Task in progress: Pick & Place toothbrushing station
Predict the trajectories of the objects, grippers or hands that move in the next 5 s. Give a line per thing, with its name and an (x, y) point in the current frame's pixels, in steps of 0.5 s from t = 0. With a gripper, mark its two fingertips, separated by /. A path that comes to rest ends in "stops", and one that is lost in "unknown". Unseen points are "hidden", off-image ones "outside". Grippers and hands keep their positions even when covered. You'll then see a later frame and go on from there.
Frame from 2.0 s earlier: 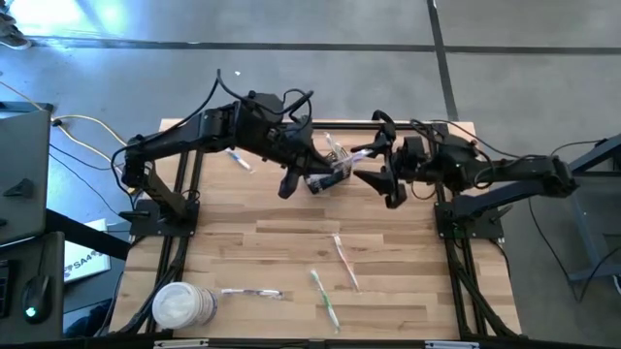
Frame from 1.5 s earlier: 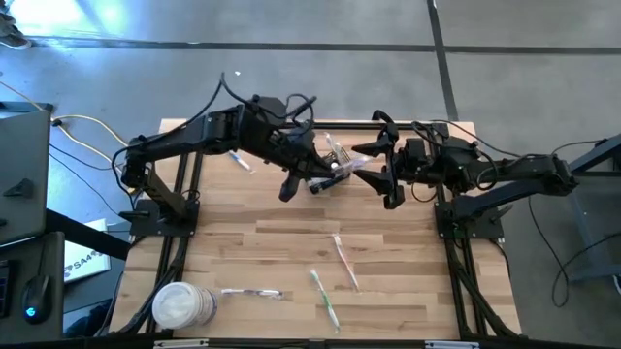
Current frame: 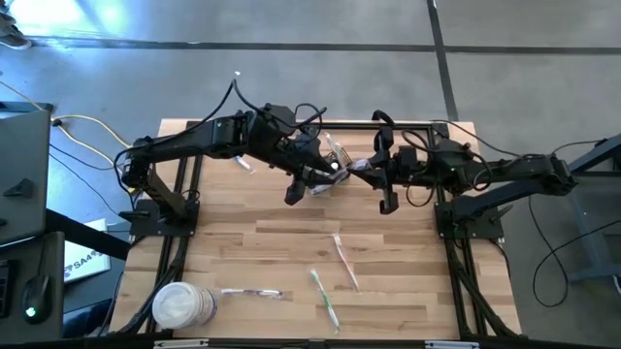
wrapped purple toothbrush: (340, 176) (349, 166) (355, 144) (352, 135) (345, 140) (341, 143) (339, 147) (339, 151) stops
robot's left gripper: (336, 174)/(335, 183) (332, 171)/(331, 180) (302, 135)/(303, 145) (290, 129)/(292, 138) (290, 129)/(292, 138) (291, 133)/(293, 142) stops
robot's right gripper: (347, 167)/(347, 166) (350, 165)/(350, 164) (368, 127)/(368, 127) (350, 128)/(350, 127) (345, 128)/(345, 128) (339, 133)/(339, 132) (338, 137)/(338, 136) (341, 143)/(341, 143) (336, 147)/(336, 147) (334, 151)/(340, 146) (340, 148)/(351, 138)

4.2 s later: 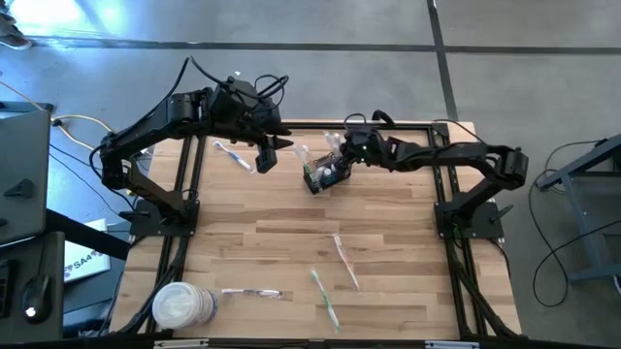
robot's left gripper: (291, 134)/(293, 142) (291, 134)/(293, 142) (285, 139)/(287, 148) (276, 169)/(278, 178) (269, 193)/(269, 203) (259, 192)/(260, 201) (261, 214)/(261, 223) (261, 219)/(260, 228) stops
robot's right gripper: (337, 148)/(338, 147) (333, 151)/(342, 143) (350, 141)/(362, 131) (363, 169)/(367, 155) (374, 199)/(376, 180) (354, 225)/(362, 209) (344, 240)/(357, 228) (336, 251)/(350, 242) (337, 255)/(351, 247) (341, 258)/(351, 252) (347, 254)/(347, 254)

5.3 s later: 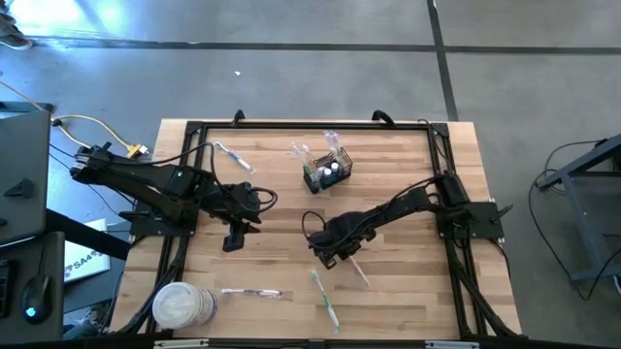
wrapped orange toothbrush: (352, 262) (358, 232) (366, 187) (372, 153) (360, 144) (349, 141) (344, 142) (339, 143) (339, 146) stops
robot's left gripper: (260, 223)/(260, 232) (266, 223)/(265, 232) (279, 222)/(276, 231) (283, 208)/(283, 217) (290, 197)/(291, 206) (292, 188)/(294, 197) (295, 174)/(296, 182) stops
robot's right gripper: (347, 250)/(347, 249) (351, 222)/(352, 221) (363, 168)/(363, 167) (367, 148)/(367, 148) (359, 136)/(359, 136) (347, 135)/(347, 135) (342, 136)/(343, 136) (337, 142)/(337, 141) (338, 146)/(338, 145) (337, 151)/(337, 151) (337, 151)/(337, 151)

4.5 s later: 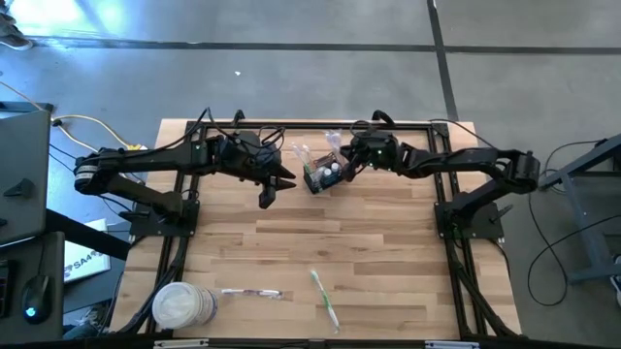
robot's right gripper: (337, 151)/(337, 151) (337, 151)/(337, 151) (337, 146)/(337, 146) (333, 153)/(333, 152) (333, 154)/(334, 153) (334, 157)/(335, 156) (336, 159)/(337, 158) (336, 161)/(337, 160) (338, 161)/(339, 159) (340, 164)/(343, 159) (344, 156)/(347, 152)

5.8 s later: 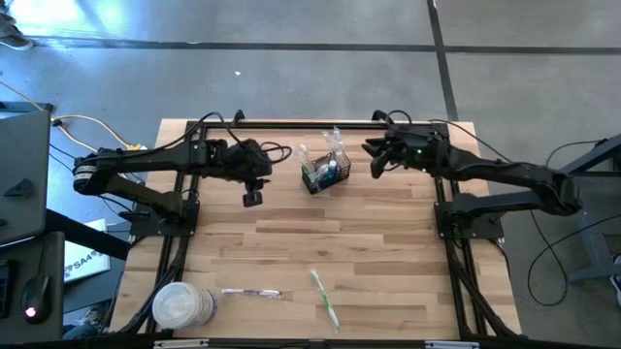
robot's left gripper: (270, 173)/(271, 181) (255, 155)/(259, 170) (235, 151)/(244, 161) (230, 160)/(243, 163) (238, 157)/(252, 153) (234, 163)/(247, 157) (243, 166)/(255, 158) (239, 162)/(251, 155) (239, 160)/(249, 153) (239, 161)/(250, 155) (239, 165)/(248, 159)
robot's right gripper: (361, 146)/(364, 142) (361, 146)/(365, 142) (362, 145)/(365, 141) (362, 145)/(365, 141) (361, 145)/(365, 142) (361, 153)/(364, 149) (361, 155)/(364, 151) (361, 158)/(364, 154) (361, 163)/(363, 158) (361, 167)/(363, 163) (360, 170)/(363, 165)

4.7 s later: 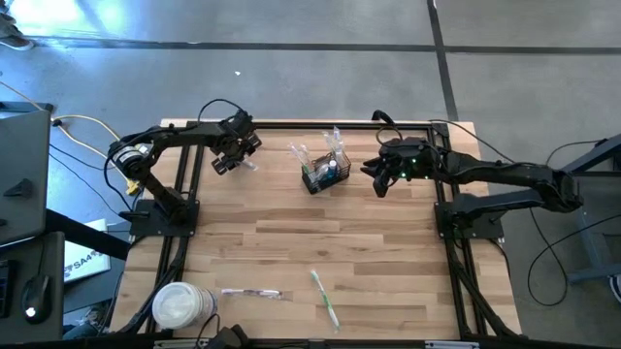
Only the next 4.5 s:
wrapped blue toothbrush: (237, 155) (236, 155) (240, 153) (243, 142) (255, 116) (273, 114) (291, 130) (309, 146) (312, 153) (312, 154)
robot's left gripper: (239, 165)/(248, 158) (240, 165)/(245, 161) (245, 163)/(246, 162) (247, 154)/(248, 154) (258, 131)/(259, 130) (274, 128)/(274, 128) (292, 151)/(292, 152) (305, 160)/(305, 161) (310, 166)/(310, 167) (310, 166)/(310, 167)
robot's right gripper: (360, 170)/(363, 165) (360, 170)/(363, 165) (361, 171)/(364, 166) (363, 172)/(365, 167) (359, 171)/(361, 167) (350, 163)/(350, 158) (351, 156)/(350, 149) (339, 158)/(337, 147) (323, 152)/(322, 142) (313, 157)/(311, 147)

